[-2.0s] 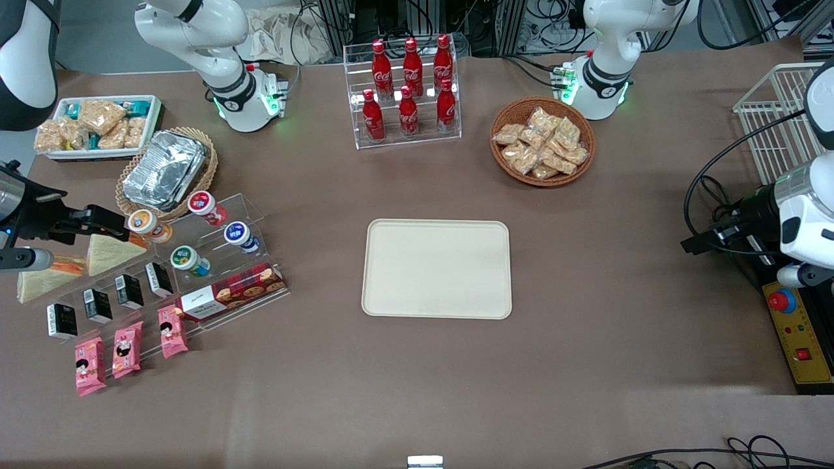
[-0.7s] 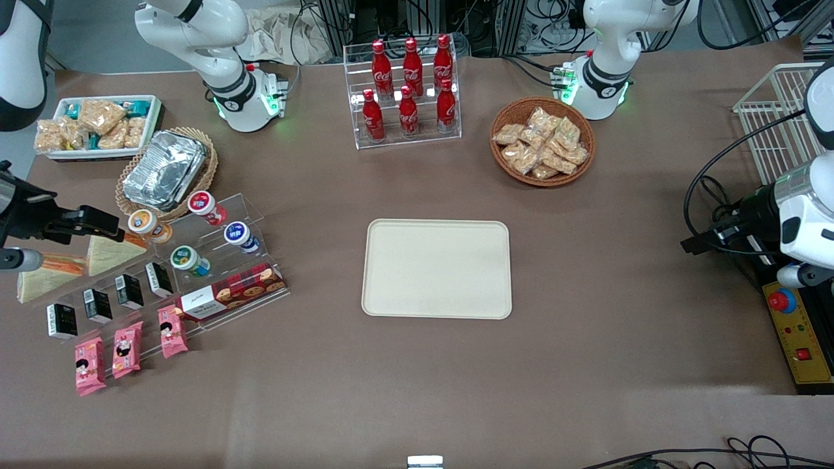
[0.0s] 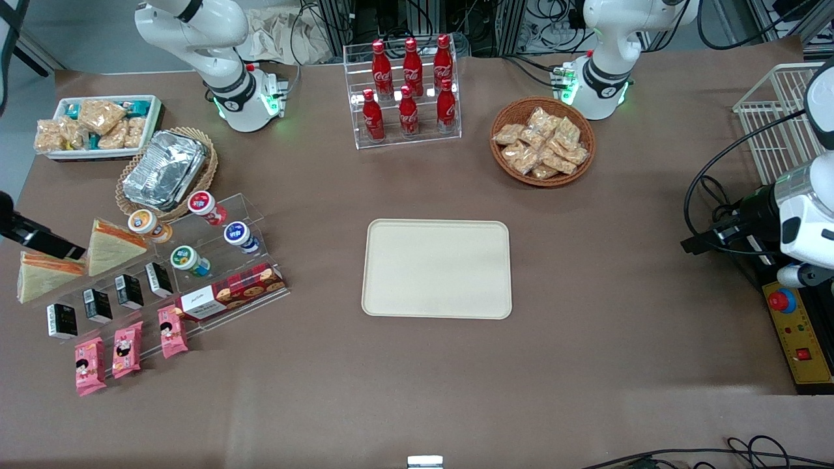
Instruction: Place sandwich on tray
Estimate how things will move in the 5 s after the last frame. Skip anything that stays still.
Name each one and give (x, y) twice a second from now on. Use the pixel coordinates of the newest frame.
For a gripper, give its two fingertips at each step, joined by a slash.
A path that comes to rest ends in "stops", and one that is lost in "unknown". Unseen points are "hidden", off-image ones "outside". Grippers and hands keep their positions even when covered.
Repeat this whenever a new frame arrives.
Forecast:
gripper: (45, 233)/(81, 254) (17, 226)/(42, 257) (50, 229)/(72, 265) (92, 239)/(120, 272) (8, 245)/(26, 276) outside outside outside/(10, 277) (10, 246)/(20, 279) (24, 249)/(33, 281) (34, 253)/(44, 284)

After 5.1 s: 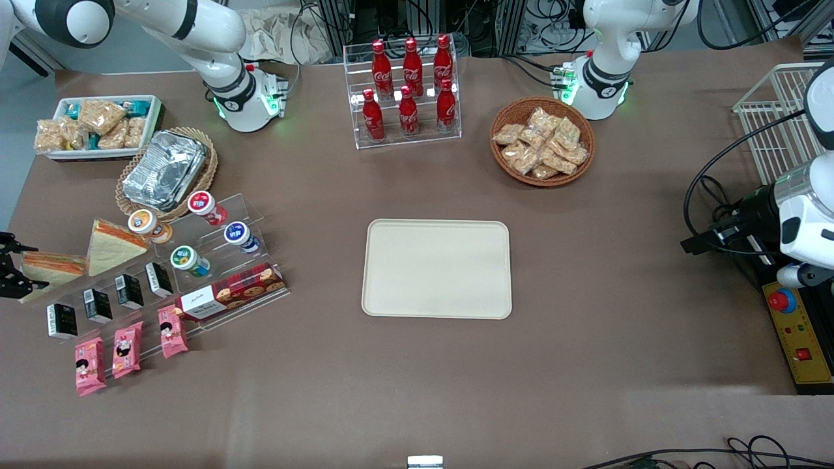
wrapped triangular sandwich: (47, 274) (47, 274) (42, 274) (27, 271) (23, 267) (50, 266) (136, 272) (230, 274) (333, 272) (383, 271) (404, 271)
gripper: (36, 254)/(45, 285) (42, 260)/(49, 281) (42, 265)/(46, 279) (20, 262)/(24, 276) (3, 256)/(9, 270) (35, 253)/(49, 262) (125, 256)/(145, 252) (210, 265)/(228, 252) (308, 269)/(319, 254) (371, 270)/(377, 255) (403, 275)/(406, 263)

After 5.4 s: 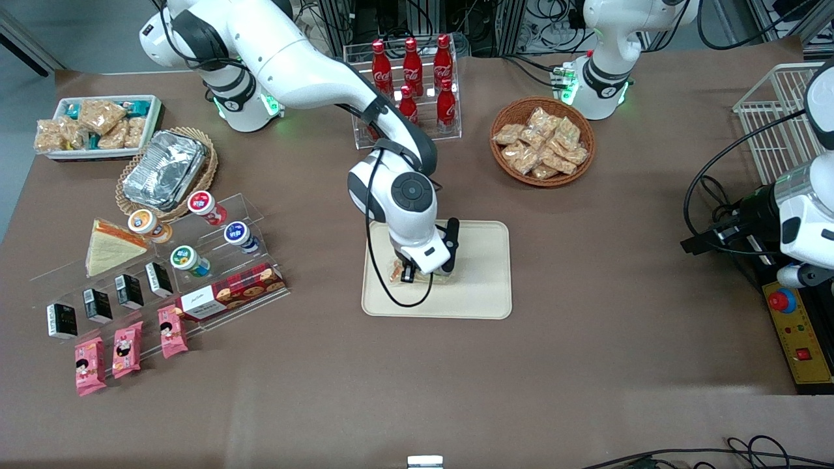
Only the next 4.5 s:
gripper: (411, 273)/(412, 265) (413, 278)/(414, 271) (411, 284)/(413, 278) (408, 292)/(413, 274) (410, 294)/(421, 261) (367, 284)/(389, 248) (278, 278)/(317, 246) (157, 257)/(206, 233) (65, 227)/(120, 210) (18, 206)/(74, 196)

